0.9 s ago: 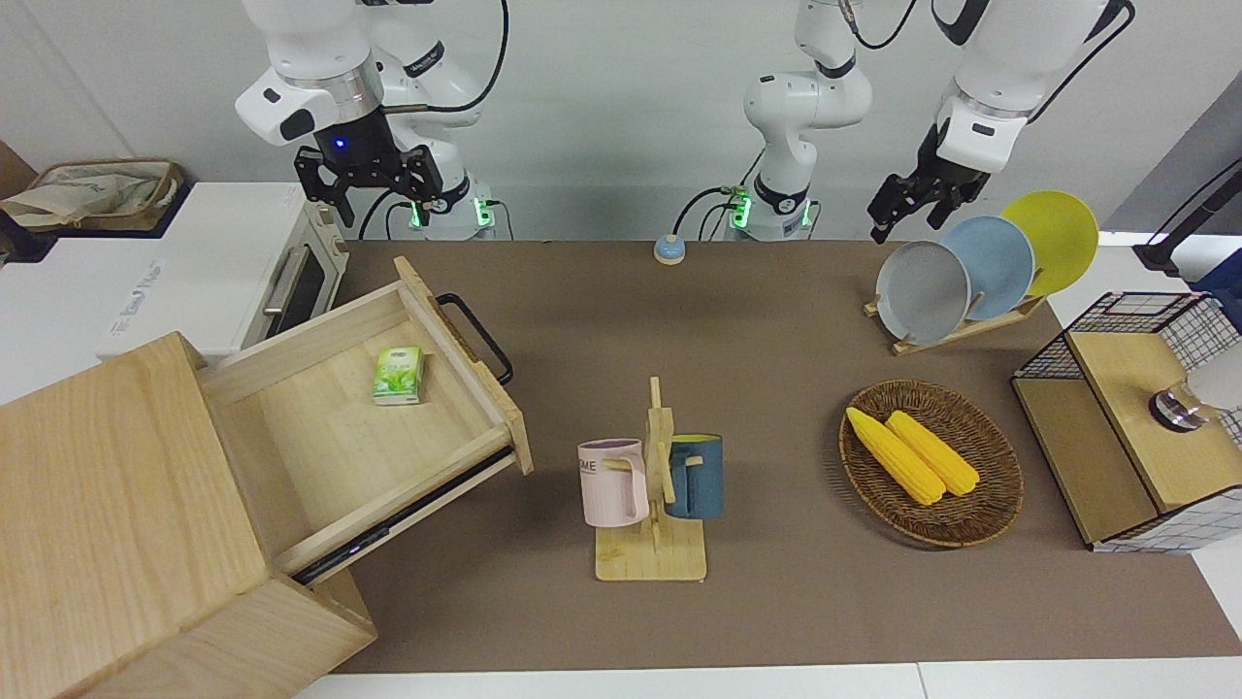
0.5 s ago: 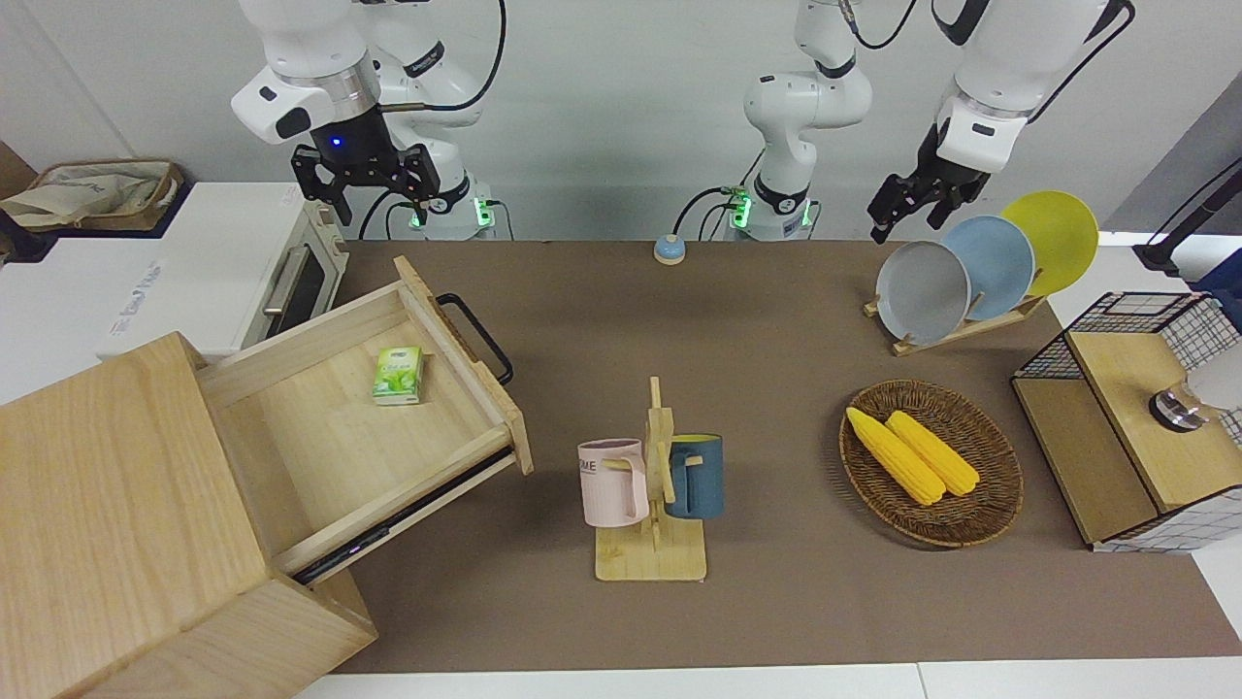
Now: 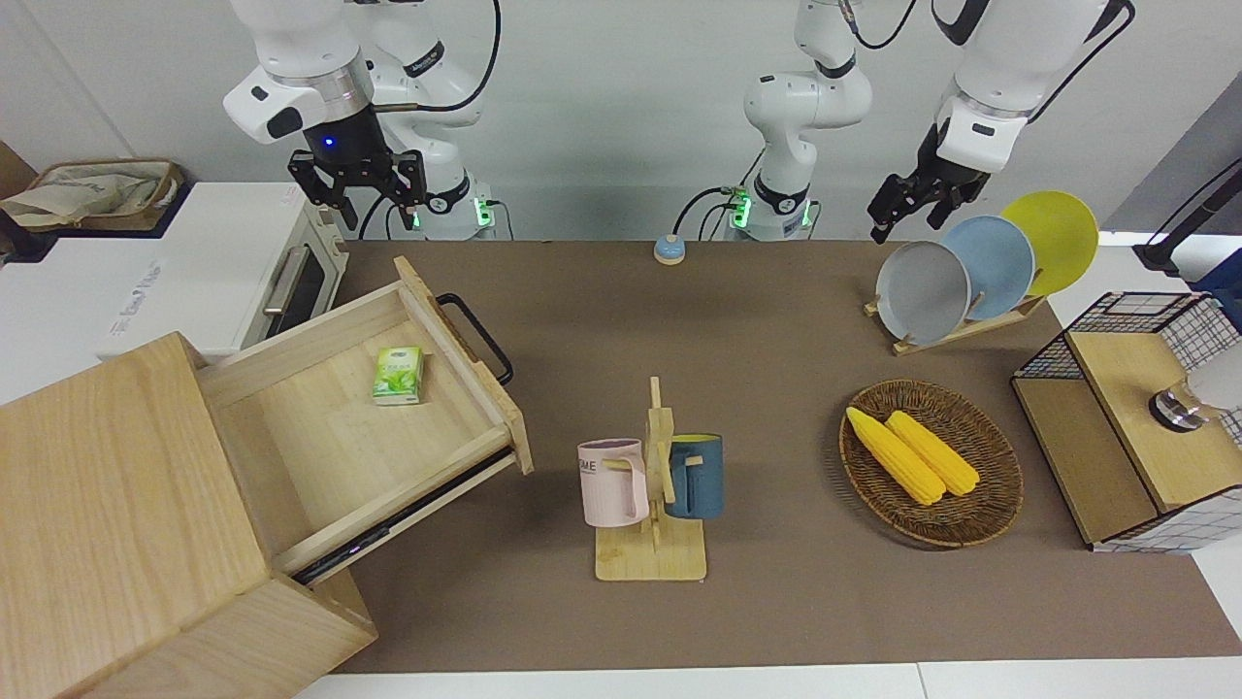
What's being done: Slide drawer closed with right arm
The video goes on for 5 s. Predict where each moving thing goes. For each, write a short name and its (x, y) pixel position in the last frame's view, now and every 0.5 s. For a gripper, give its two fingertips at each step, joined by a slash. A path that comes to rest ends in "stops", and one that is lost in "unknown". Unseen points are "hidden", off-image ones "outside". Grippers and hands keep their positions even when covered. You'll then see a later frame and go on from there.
wooden drawer with black handle: (351, 415) (351, 415) (351, 415) (351, 415) (351, 415) (351, 415) (351, 415) (342, 420) (310, 437) (257, 465) (206, 493)
small green packet: (398, 375) (398, 375) (398, 375) (398, 375) (398, 375) (398, 375) (398, 375) (389, 379) (356, 396) (302, 423) hidden
left gripper: (351, 227)/(409, 227) (409, 214)/(424, 224) (490, 216)/(498, 233) (529, 261)/(533, 279) (522, 307)/(526, 324) (513, 329)/(515, 348) (497, 338)/(501, 357) (485, 341)/(489, 362) (454, 353)/(459, 373) (401, 371)/(408, 390) (348, 390)/(356, 410)

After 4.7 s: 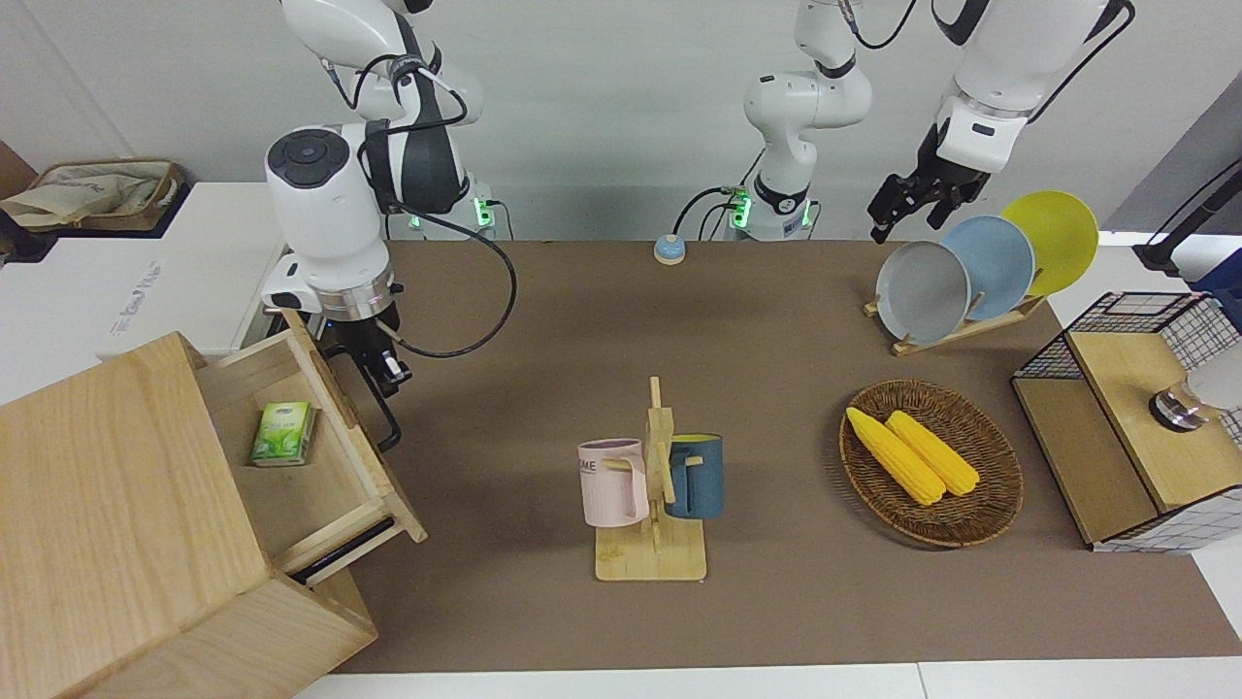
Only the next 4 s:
wooden drawer with black handle: (239, 476) (190, 502) (142, 528) stops
left gripper: (382, 377)/(390, 396) (331, 396)/(340, 416) (279, 415)/(289, 437) (283, 416)/(293, 437) (310, 419)/(322, 441) (332, 372)/(389, 399) (346, 326)/(418, 338) (347, 299)/(423, 303) (347, 273)/(425, 272)

